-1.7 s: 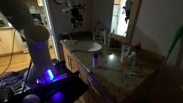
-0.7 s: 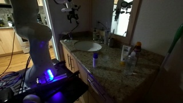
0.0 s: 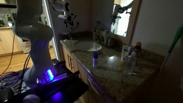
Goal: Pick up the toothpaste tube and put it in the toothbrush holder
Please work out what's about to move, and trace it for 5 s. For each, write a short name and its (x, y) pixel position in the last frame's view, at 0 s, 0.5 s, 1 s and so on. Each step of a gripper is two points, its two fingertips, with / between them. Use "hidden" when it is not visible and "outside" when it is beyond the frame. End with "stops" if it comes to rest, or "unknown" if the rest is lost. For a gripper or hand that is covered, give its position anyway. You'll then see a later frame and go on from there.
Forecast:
gripper: (72, 28)/(67, 27) (71, 28)/(67, 26) (71, 27)/(67, 25) (71, 31)/(67, 29) (72, 34)/(68, 32) (73, 37)/(69, 35) (73, 37)/(68, 36) (72, 37)/(68, 36) (72, 37)/(68, 36) (72, 34)/(66, 33) (73, 32)/(67, 32)

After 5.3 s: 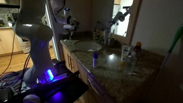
small toothpaste tube: (70, 36) (70, 36) (70, 36) (71, 36) (72, 36) (74, 32) (78, 24) (89, 27) (93, 28) (102, 31) (105, 31)
gripper: (75, 32)/(69, 32) (75, 32)/(70, 31) (75, 31)/(69, 31) (72, 34)/(69, 34) (72, 34)/(71, 34) (75, 29)/(74, 29) (78, 20)/(78, 20) (88, 24)/(88, 24) (90, 25)/(90, 25) (101, 28)/(101, 28) (103, 29)/(103, 29)

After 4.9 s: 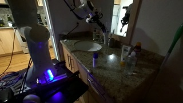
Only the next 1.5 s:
small toothpaste tube: (104, 31) (109, 33) (110, 36) (110, 38)
gripper: (103, 28)/(102, 28) (108, 30)/(108, 30) (109, 33)/(109, 33) (109, 35)/(108, 34)

